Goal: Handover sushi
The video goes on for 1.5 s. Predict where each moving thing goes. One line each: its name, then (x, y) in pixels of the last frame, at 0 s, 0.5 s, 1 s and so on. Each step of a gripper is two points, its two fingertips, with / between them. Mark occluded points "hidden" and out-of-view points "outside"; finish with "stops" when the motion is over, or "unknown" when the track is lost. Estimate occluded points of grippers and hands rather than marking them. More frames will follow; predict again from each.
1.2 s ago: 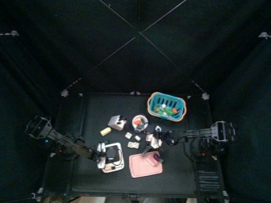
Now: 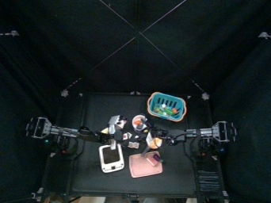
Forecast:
white sushi piece with red center: (128, 136) (130, 134) (133, 133) (133, 133)
left gripper: (127, 131)/(127, 140) (131, 131)/(131, 138) (134, 130)/(134, 137) (135, 130)/(135, 137)

